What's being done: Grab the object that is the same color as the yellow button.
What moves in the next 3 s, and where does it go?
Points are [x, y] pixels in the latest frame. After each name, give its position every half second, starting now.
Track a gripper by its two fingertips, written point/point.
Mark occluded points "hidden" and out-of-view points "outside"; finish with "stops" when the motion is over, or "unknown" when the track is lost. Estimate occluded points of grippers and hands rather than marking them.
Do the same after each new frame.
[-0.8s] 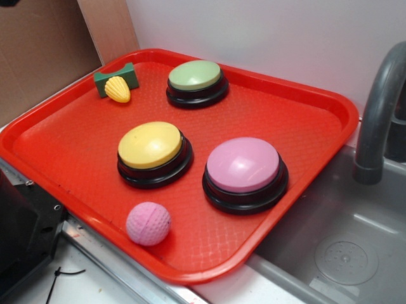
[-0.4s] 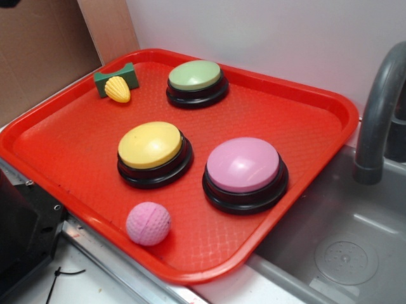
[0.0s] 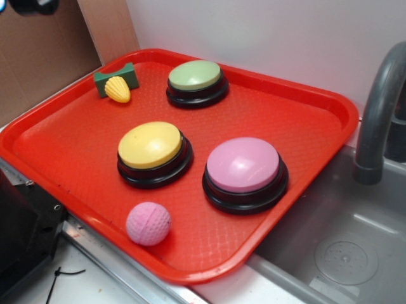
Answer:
yellow toy corn: [118, 89] [118, 89] [120, 88] [122, 87] [109, 69] [92, 46] [81, 33]
robot's right gripper: [1, 12]/[46, 12] [47, 51]/[97, 38] [92, 85]/[132, 67] [110, 101]/[145, 83] [116, 95]/[144, 81] [97, 64]/[130, 52] [74, 34]/[107, 29]

